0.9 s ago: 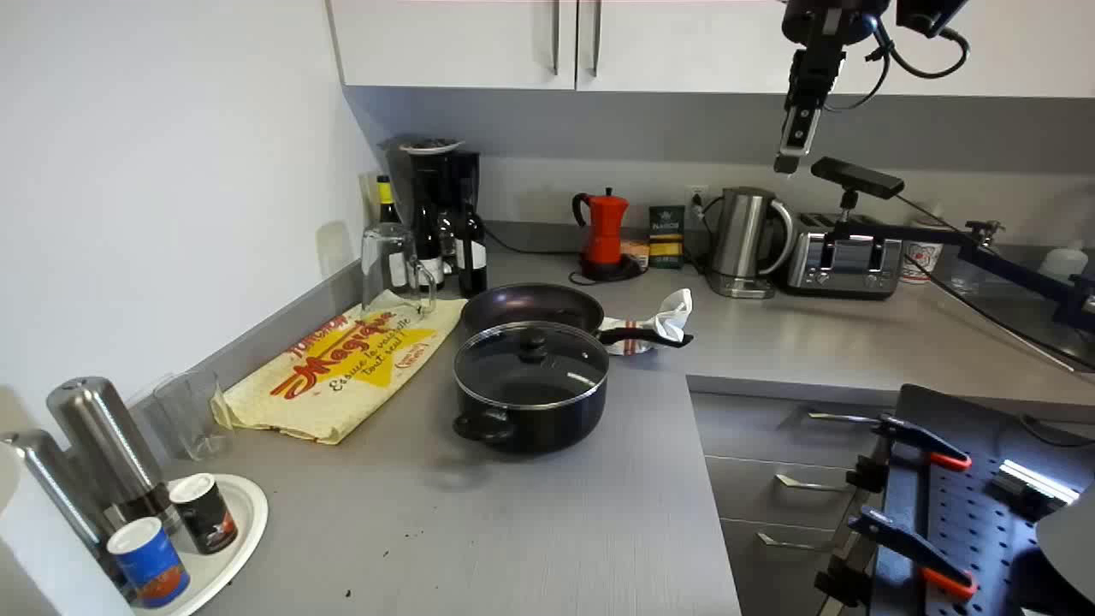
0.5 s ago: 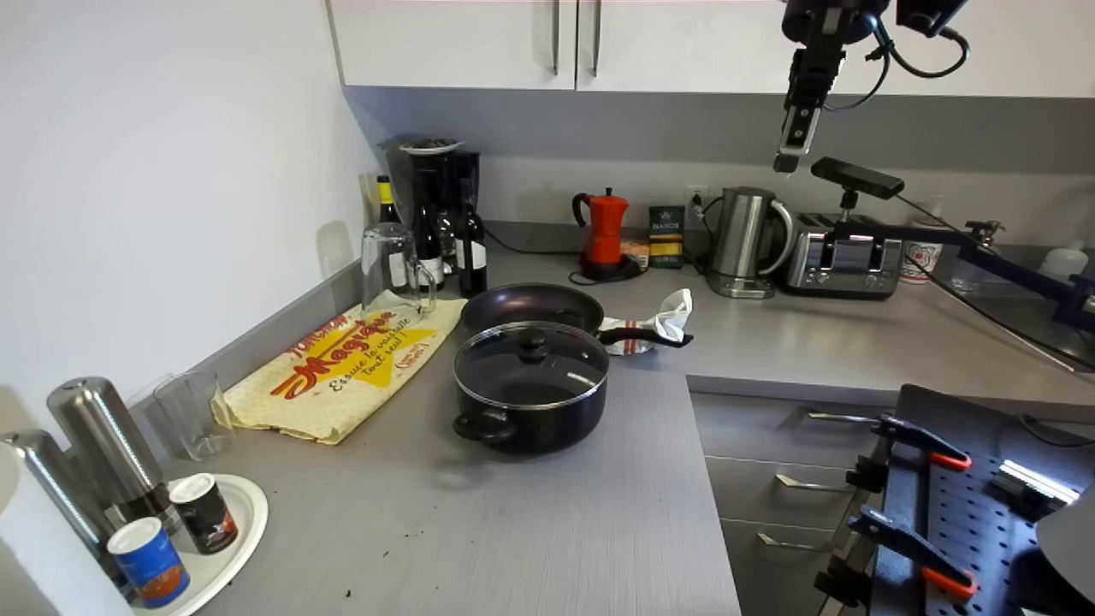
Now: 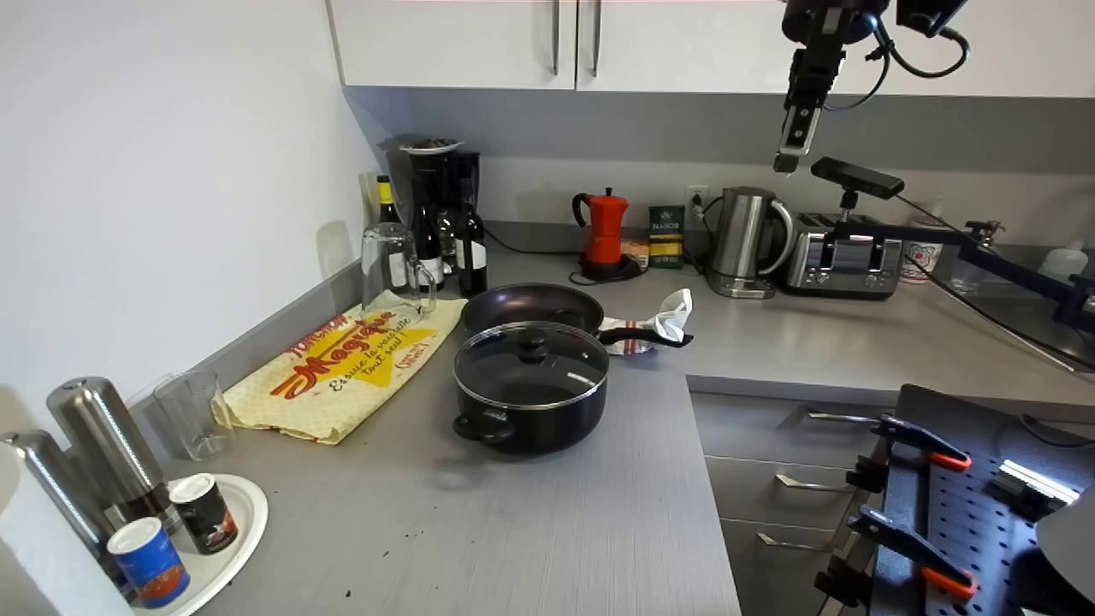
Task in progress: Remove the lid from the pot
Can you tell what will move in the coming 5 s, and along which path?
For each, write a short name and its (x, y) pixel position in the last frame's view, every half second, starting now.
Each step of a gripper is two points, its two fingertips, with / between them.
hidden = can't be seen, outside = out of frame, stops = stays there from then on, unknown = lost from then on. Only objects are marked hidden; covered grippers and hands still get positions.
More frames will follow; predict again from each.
gripper: (781, 172)/(787, 158) (771, 183)/(773, 173) (706, 210)/(693, 212) (643, 232)/(615, 246) (600, 250)/(565, 269) (573, 277)/(537, 297) (562, 301)/(526, 322) (561, 316)/(525, 338) (557, 324)/(521, 346) (553, 335)/(521, 356) (547, 340)/(529, 352)

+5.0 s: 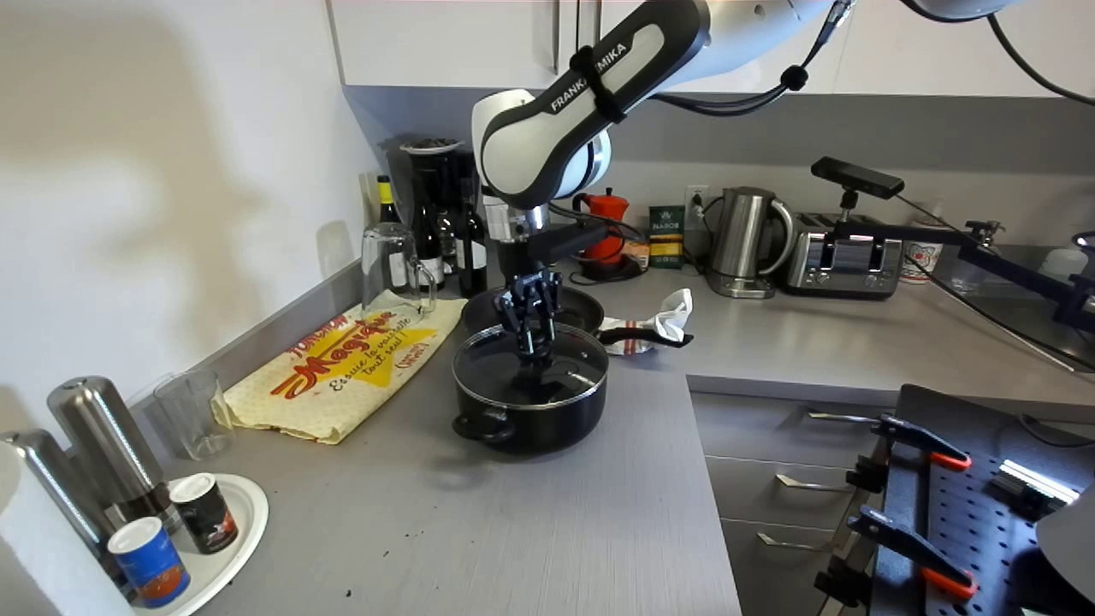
glass pot lid with black knob: (530, 363) (527, 360) (532, 342) (554, 363) (561, 420) (559, 481) (560, 521) (556, 542) (554, 554) (561, 570) (558, 570)
gripper: (547, 340)/(529, 352) (543, 336)/(525, 348) (544, 307)/(525, 321) (572, 320)/(556, 339) (581, 372)/(568, 398) (575, 427)/(563, 458) (576, 479)/(565, 512) (577, 501)/(566, 536) (570, 512)/(559, 548) (575, 533)/(565, 569) (569, 526)/(554, 574)

